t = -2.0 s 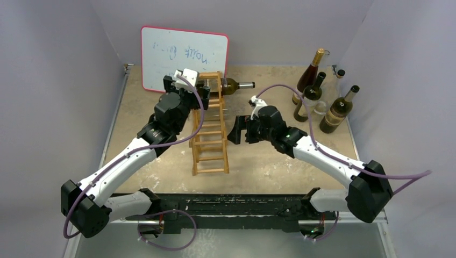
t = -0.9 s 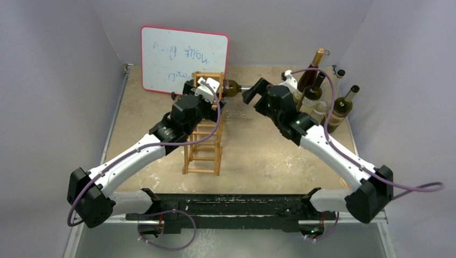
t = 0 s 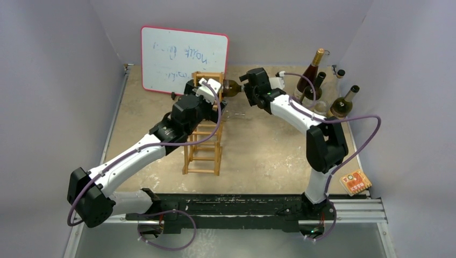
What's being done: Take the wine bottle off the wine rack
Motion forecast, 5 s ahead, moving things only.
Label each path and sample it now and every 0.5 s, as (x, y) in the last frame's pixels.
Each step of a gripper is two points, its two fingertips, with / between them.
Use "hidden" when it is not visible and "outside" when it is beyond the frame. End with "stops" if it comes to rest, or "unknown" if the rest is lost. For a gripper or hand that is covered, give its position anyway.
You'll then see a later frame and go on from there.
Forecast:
dark labelled wine bottle: (223, 88) (223, 88) (223, 88) (224, 88) (226, 88) (231, 91) (237, 91) (243, 90) (252, 91) (266, 104) (293, 124)
robot's left gripper: (200, 92)/(221, 104) (197, 90)/(219, 102) (190, 87)/(214, 96) (180, 85)/(203, 88) (180, 90)/(200, 91) (181, 91)/(199, 92) (182, 92)/(199, 93) (181, 92)/(198, 93) stops
robot's right gripper: (242, 78)/(249, 94) (239, 79)/(243, 93) (239, 84)/(241, 95) (242, 85)/(243, 91) (244, 83)/(245, 89) (251, 87)/(252, 93) (256, 87)/(257, 93) (262, 81)/(264, 87) (270, 80)/(273, 85) (277, 82)/(284, 84) (302, 109)/(309, 111)

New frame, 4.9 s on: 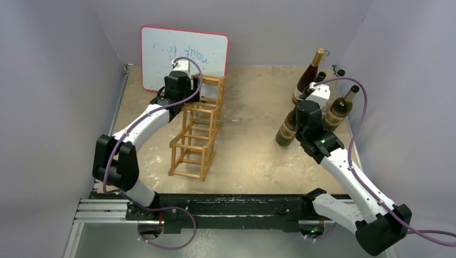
dark labelled wine bottle: (291, 124) (304, 127) (307, 122) stops
robot's right gripper: (299, 106)/(306, 108) (318, 110)/(324, 114) (322, 102)/(328, 106) (320, 93)/(337, 104) (302, 77)/(325, 83) (232, 93)/(252, 94) (222, 102)/(241, 105) (213, 85)/(232, 87) (217, 90)/(236, 94) (229, 95)/(243, 109) (228, 110)/(237, 126)

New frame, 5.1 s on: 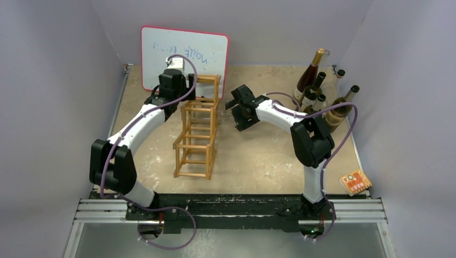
clear glass bottle: (209, 117) (209, 117) (208, 118) (210, 119) (217, 118) (226, 115) (237, 113) (253, 112) (273, 109) (284, 114) (287, 120)
robot's right gripper: (227, 110)/(236, 126) (227, 110)/(231, 124) (228, 113)/(229, 120) (231, 114)/(232, 120) (241, 111)/(242, 117) (249, 105)/(250, 111) (263, 98)/(265, 104) (268, 90)/(273, 94) (284, 83)/(291, 85) (296, 93)/(303, 96) (299, 100)/(305, 103)

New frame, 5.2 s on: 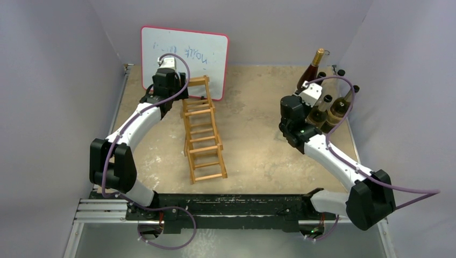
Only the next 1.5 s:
robot's left gripper: (168, 91)/(184, 90) (168, 91)/(184, 90) (167, 91)/(184, 89) (163, 76)/(186, 75)
robot's right gripper: (299, 100)/(305, 103) (296, 99)/(307, 104) (293, 93)/(314, 101) (288, 92)/(313, 96)

